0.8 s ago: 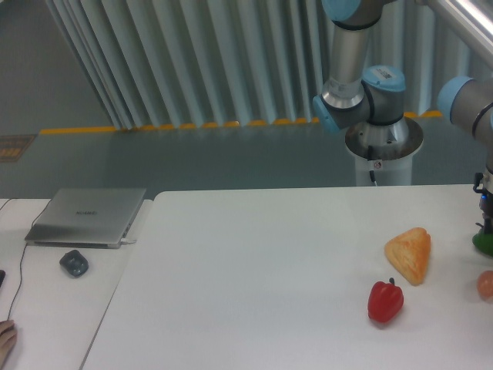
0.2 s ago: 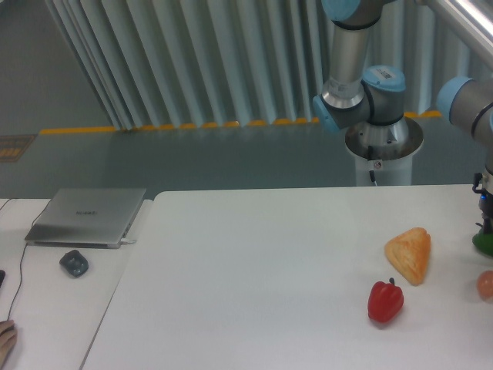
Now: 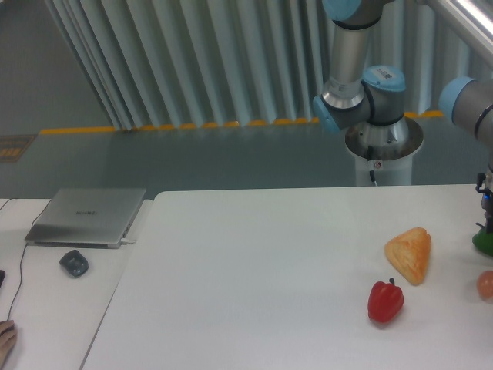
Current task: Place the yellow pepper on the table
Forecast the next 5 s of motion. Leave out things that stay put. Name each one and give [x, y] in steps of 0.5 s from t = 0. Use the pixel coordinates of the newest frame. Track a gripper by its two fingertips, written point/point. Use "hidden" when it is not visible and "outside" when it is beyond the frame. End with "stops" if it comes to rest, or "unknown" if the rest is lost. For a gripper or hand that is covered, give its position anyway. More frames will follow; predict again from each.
gripper: outside/[491, 233] outside outside outside outside outside outside outside outside outside outside

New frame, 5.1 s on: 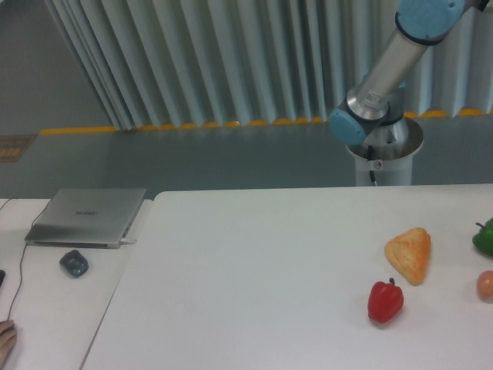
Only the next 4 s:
yellow bell pepper: hidden hidden hidden [491, 248] [454, 294] [455, 304] [461, 298] stops
gripper: outside outside outside outside [466, 298]/[450, 301] [470, 306]/[443, 311] [479, 290]/[431, 295] [459, 274]/[416, 259] [472, 257]/[449, 226]

